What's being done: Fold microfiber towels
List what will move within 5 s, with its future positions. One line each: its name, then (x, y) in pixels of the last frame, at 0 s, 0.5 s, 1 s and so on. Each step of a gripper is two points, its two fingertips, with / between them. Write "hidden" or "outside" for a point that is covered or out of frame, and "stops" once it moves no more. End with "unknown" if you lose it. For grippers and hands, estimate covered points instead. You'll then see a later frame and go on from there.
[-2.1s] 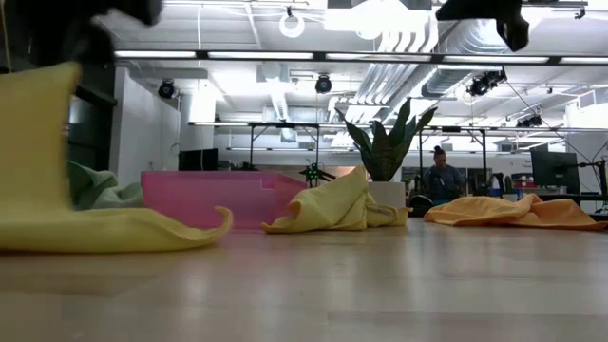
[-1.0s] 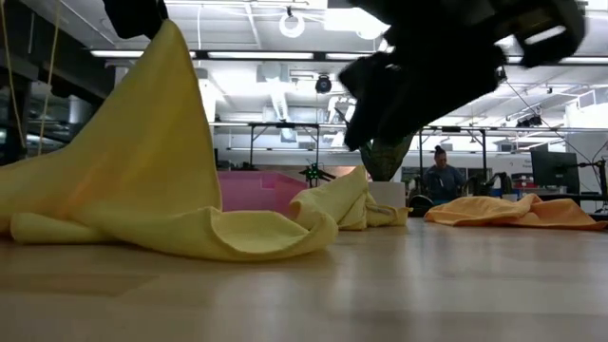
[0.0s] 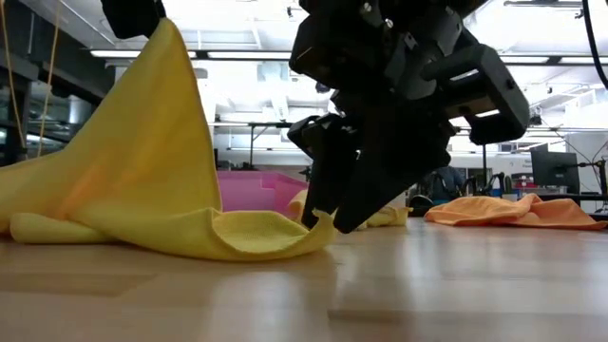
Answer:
yellow microfiber towel: (143, 181) (147, 166) (236, 119) (324, 71) (340, 62) (340, 62) (328, 66) (316, 109) (304, 152) (313, 242) (313, 233)
robot's left gripper: (166, 19)/(166, 19) (176, 3)/(176, 3) outside outside outside outside outside outside outside outside (75, 149)/(75, 149)
robot's right gripper: (350, 225)/(323, 224) (361, 178)/(361, 178) outside outside outside outside outside outside outside (601, 141)/(601, 141) (560, 153)/(560, 153)

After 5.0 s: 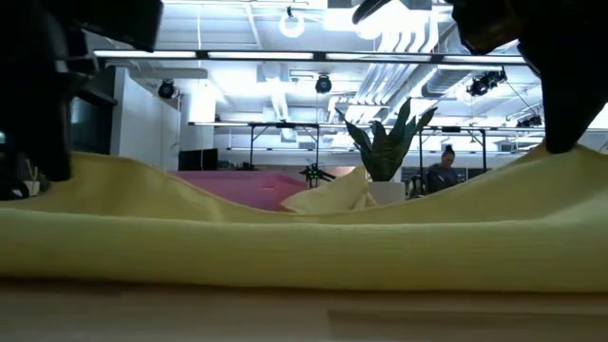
yellow microfiber towel: (313, 233) (316, 230) (318, 232) (318, 241) (318, 247) (318, 247) (318, 247) (318, 247) (442, 233) (462, 223) (481, 213)
robot's left gripper: (75, 149)/(75, 149) (91, 140)/(91, 140) (100, 136)/(99, 139) (94, 115)/(89, 126) (112, 57)/(103, 37) (109, 111)/(119, 85) (105, 121)/(115, 98) (106, 122)/(116, 99) (106, 122)/(116, 99) (118, 122)/(128, 100) (126, 126)/(136, 105)
robot's right gripper: (560, 153)/(560, 153) (559, 153)/(559, 153) (553, 153)/(554, 153) (545, 136)/(556, 138) outside outside (592, 236)/outside (589, 254)/(606, 264) outside outside (498, 139)/(498, 139)

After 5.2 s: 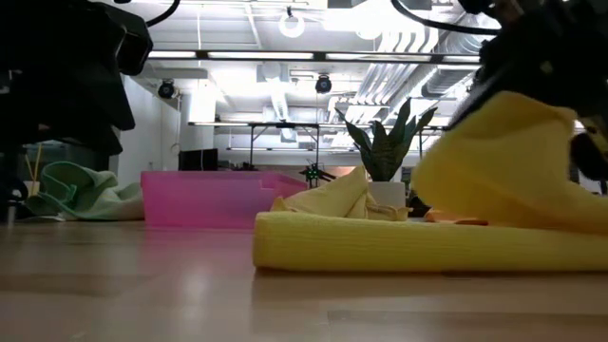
yellow microfiber towel: (489, 209) (456, 204) (437, 214) (435, 204) (430, 207) (427, 233) (427, 233) (426, 233) (464, 229) (565, 219) (575, 217)
robot's right gripper: (453, 132)/(453, 132) (377, 101)/(377, 101) (377, 127)/(377, 127) (351, 92)/(372, 131) (320, 41)/(345, 97) (359, 53)/(383, 101) (580, 179)/outside (490, 217)/(528, 250) (498, 217)/(517, 235) outside outside

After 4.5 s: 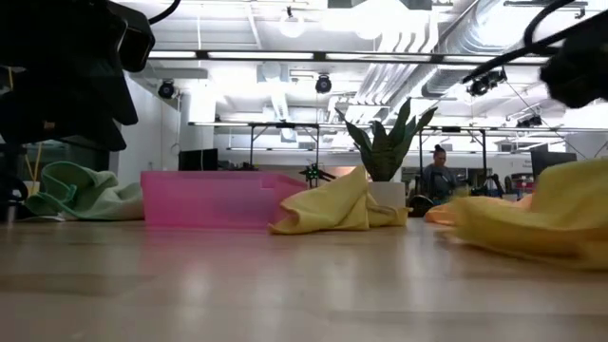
yellow microfiber towel: (565, 219) (575, 217) (555, 219) (548, 215) (545, 210) (543, 208) (541, 207) (542, 207) (543, 209) (543, 209) (545, 214)
robot's left gripper: (131, 120)/(141, 98) (132, 120)/(142, 98) (144, 115)/(155, 92) (229, 116)/(243, 86) (425, 134)/(427, 132) (483, 212)/(483, 212) (483, 215)/(483, 215) (482, 216)/(482, 216) (480, 218)/(480, 218) stops
robot's right gripper: outside outside (590, 184)/(590, 184) outside (547, 162)/(547, 162) (536, 157)/(536, 157) (515, 183)/(515, 183) (489, 159)/(509, 176) (506, 63)/(527, 104) (554, 155)/(557, 157) (566, 189)/(566, 189)

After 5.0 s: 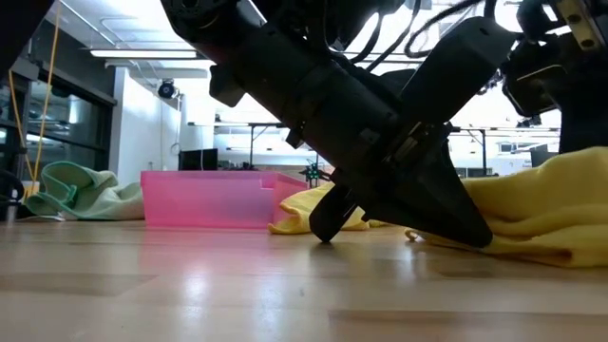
yellow microfiber towel: (545, 214) (551, 220) (546, 214) (546, 214) (524, 218) (496, 224) (483, 226) stops
robot's left gripper: (475, 216)/(475, 216) (461, 216)/(461, 216) (392, 133)/(392, 133) (433, 63)/(433, 63) outside outside (357, 42)/(357, 42) (385, 30)/(388, 25) (368, 138)/(404, 90) (366, 178)/(423, 129) (377, 214)/(441, 167)
robot's right gripper: (566, 189)/(566, 189) (572, 226)/(572, 226) (538, 164)/(538, 164) (576, 116)/(576, 116) (602, 211)/(602, 211) (557, 250)/(557, 250) (560, 213)/(560, 213) outside outside stops

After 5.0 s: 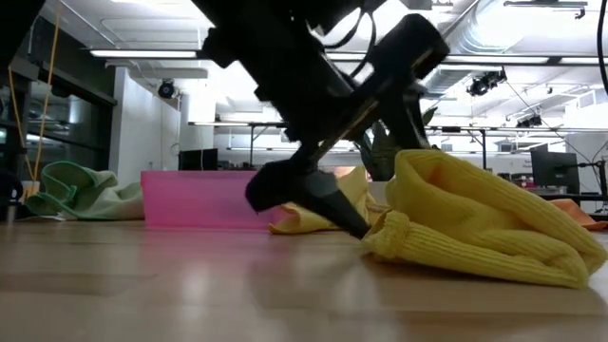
yellow microfiber towel: (483, 226) (484, 228) (472, 214) (395, 108) (303, 43) (250, 127) (247, 169) (238, 184) (238, 186) (238, 191) (235, 193)
robot's left gripper: (377, 214)/(441, 167) (382, 225)/(432, 192) (410, 210)/(412, 209) (374, 64)/(374, 63) (291, 21)/(291, 21) (239, 109)/(239, 109) (247, 145)/(247, 145) (232, 161)/(233, 161) (233, 164)/(238, 160) (230, 169)/(248, 155) (233, 170)/(251, 157)
robot's right gripper: outside outside outside outside outside outside (602, 83)/(602, 83) (601, 84)/(601, 84) stops

